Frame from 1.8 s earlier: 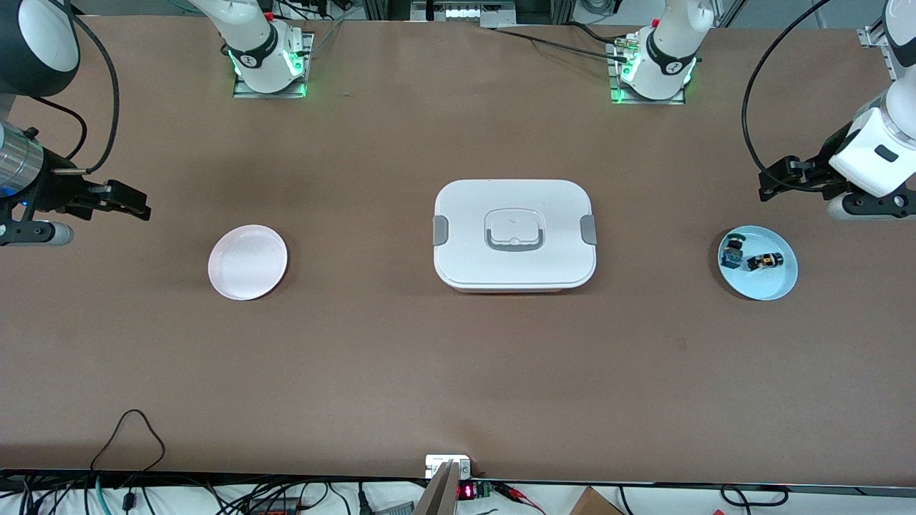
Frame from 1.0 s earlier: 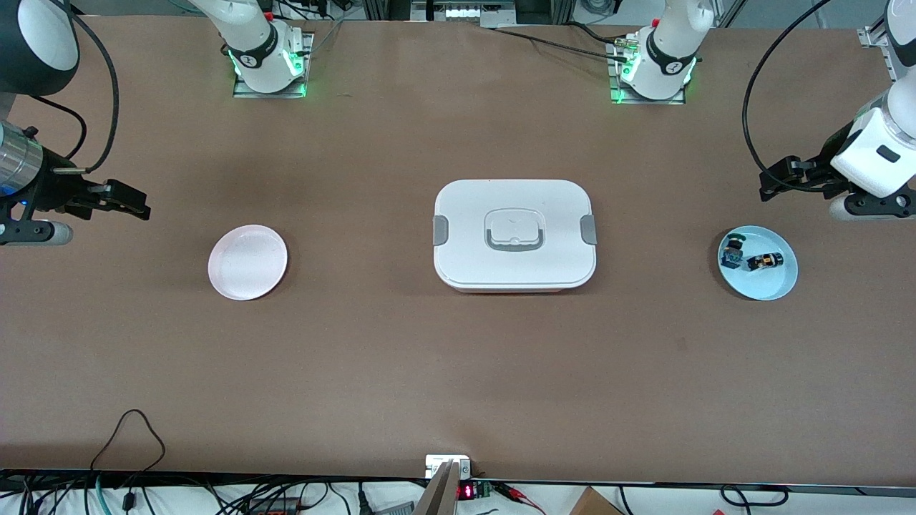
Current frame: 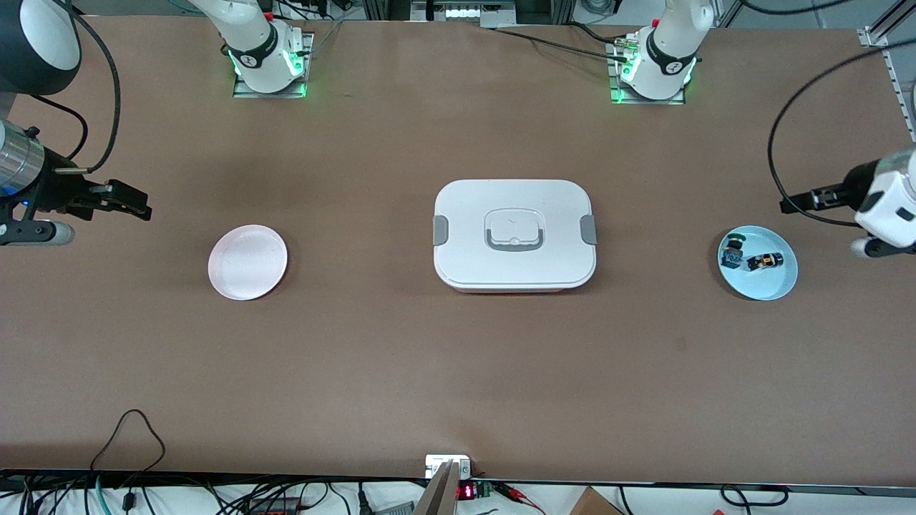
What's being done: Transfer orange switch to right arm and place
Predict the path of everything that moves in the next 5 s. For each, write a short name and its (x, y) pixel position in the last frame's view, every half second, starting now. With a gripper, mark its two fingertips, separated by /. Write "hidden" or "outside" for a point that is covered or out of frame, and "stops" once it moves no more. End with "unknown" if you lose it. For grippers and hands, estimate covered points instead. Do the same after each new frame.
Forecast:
orange and black switch: (766, 260) (766, 260) (766, 260) (766, 260) (766, 260) (766, 260) (780, 260) (797, 261) (755, 261) (671, 256) (582, 244)
robot's left gripper: (783, 208)/(833, 199) (791, 244)/(832, 232) (775, 264)/(813, 255) (767, 266)/(803, 258) (755, 265)/(790, 258) (751, 268)/(777, 263) (752, 266)/(778, 261) (786, 268)/(817, 268) (741, 267)/(767, 279) (660, 244)/(670, 273) (579, 223)/(576, 261)
robot's right gripper: (91, 213)/(145, 214) (92, 214)/(145, 214) (94, 214)/(147, 214) (93, 216)/(147, 216) (100, 228)/(154, 227) (115, 222)/(168, 220) (157, 236)/(205, 233) (168, 238)/(215, 231) (162, 244)/(205, 216) (173, 241)/(192, 197) (204, 227)/(209, 179)

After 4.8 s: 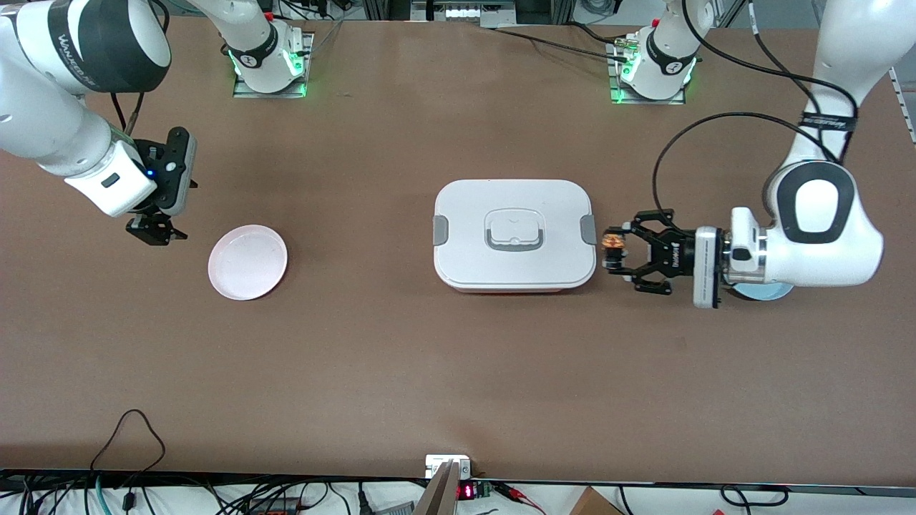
orange and black switch: (614, 252) (539, 233) (463, 215) (448, 212) (435, 209) stops
robot's left gripper: (608, 233)/(608, 268) (538, 210)/(535, 251) (459, 196)/(459, 237) (422, 186)/(425, 226) (424, 188)/(427, 228) stops
robot's right gripper: (180, 235)/(190, 188) (234, 218)/(234, 170) (283, 227)/(282, 176) (295, 238)/(296, 185) (295, 238)/(295, 185) (300, 238)/(294, 180) (316, 229)/(303, 187) (342, 233)/(332, 207) (389, 232)/(385, 212) (417, 228)/(418, 210) (427, 230)/(430, 213)

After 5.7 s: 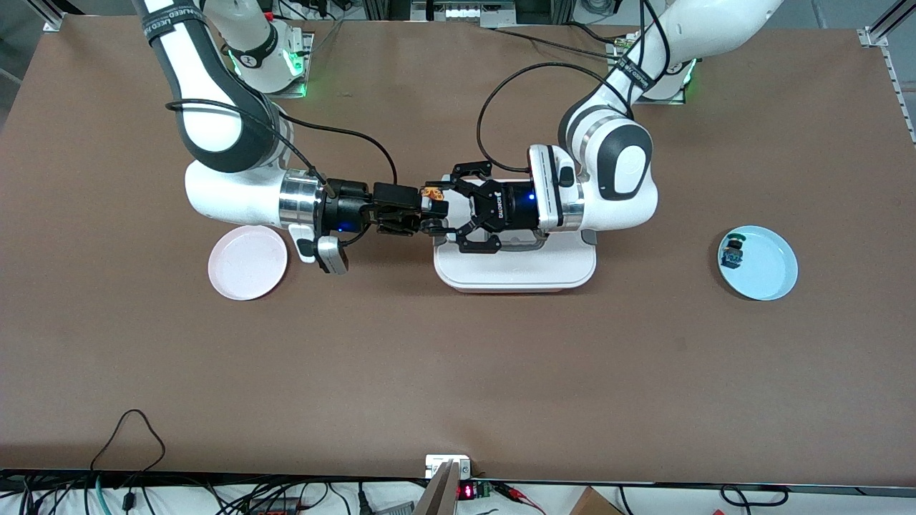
orange and black switch: (432, 207) (432, 207) (431, 205) (419, 205) (395, 207) (328, 215) (254, 223) (200, 226) (164, 227) (195, 236) (226, 243)
robot's left gripper: (425, 189)/(428, 230) (425, 189)/(428, 230) (423, 185)/(426, 227) (424, 176)/(427, 229) (448, 192)/(454, 247) (535, 200)/(530, 253) (590, 209)/(584, 256) (663, 201)/(663, 245) (718, 174)/(747, 211) (746, 196)/(804, 205) (788, 188)/(849, 192)
robot's right gripper: (442, 226)/(447, 210) (441, 227)/(445, 213) (447, 222)/(449, 214) (436, 223)/(437, 215) (418, 223)/(419, 215) (350, 230)/(350, 221) (272, 238)/(277, 229) (202, 241)/(214, 235) (161, 240)/(177, 236) (195, 250)/(210, 247) (223, 254)/(236, 252)

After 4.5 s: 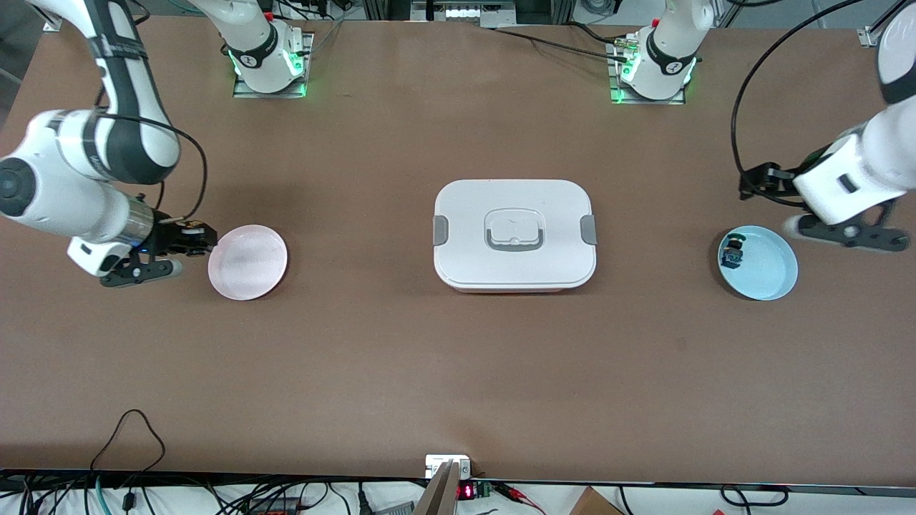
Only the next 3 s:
orange and black switch: (195, 236) (226, 243) (244, 257) stops
robot's left gripper: (745, 195)/(803, 205) (788, 188)/(850, 192) (780, 186)/(841, 191) stops
robot's right gripper: (195, 250)/(210, 247) (222, 254)/(236, 252) (241, 268)/(254, 266) (230, 273)/(253, 270) (201, 283)/(240, 278) (141, 279)/(187, 270) (99, 203)/(151, 194)

